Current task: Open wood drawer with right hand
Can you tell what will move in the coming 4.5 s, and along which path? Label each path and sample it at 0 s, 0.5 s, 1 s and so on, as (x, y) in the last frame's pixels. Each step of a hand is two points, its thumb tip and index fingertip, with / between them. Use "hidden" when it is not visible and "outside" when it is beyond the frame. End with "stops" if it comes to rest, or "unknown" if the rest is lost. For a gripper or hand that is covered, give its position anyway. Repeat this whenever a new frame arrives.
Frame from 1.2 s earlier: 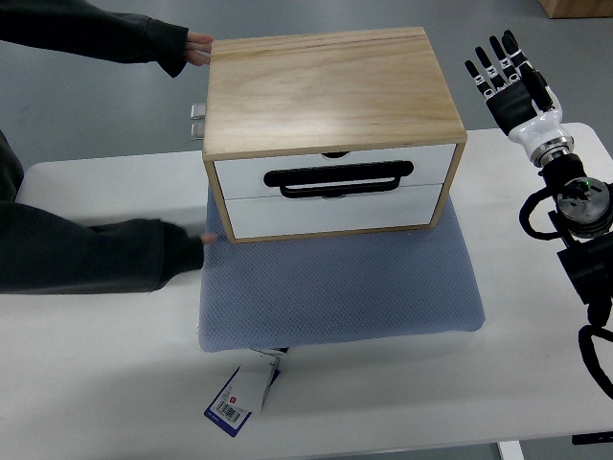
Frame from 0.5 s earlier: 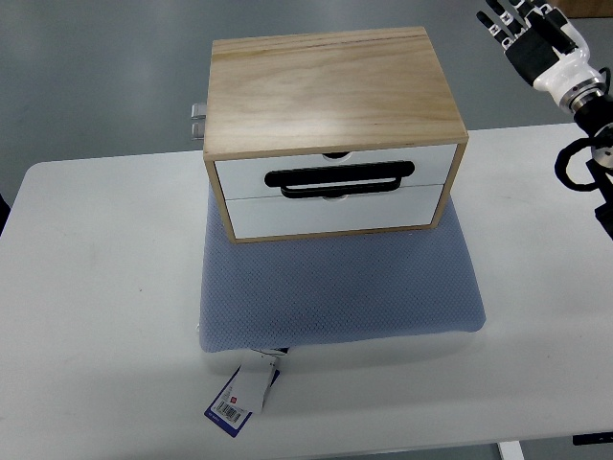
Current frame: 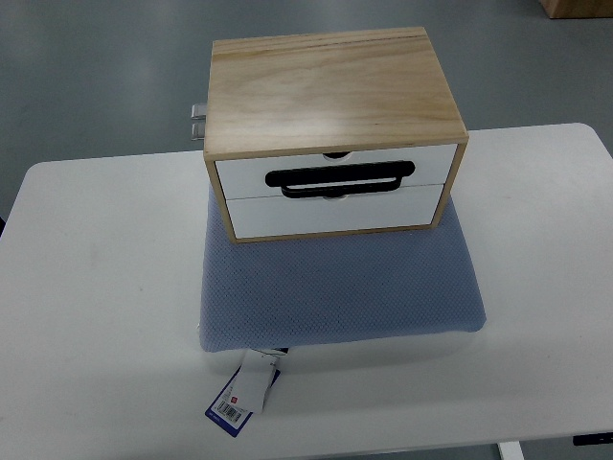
white-fronted wooden drawer with black handle: (335, 172) (335, 172) (336, 173) (336, 177) (337, 181) (340, 193) (345, 210) (348, 220) stops
black and white robot hand: outside outside (365, 206)/(318, 144) (364, 227)/(319, 170) (363, 248)/(320, 197) (376, 279)/(325, 230) (398, 316)/(331, 268) (395, 311)/(311, 258) outside outside

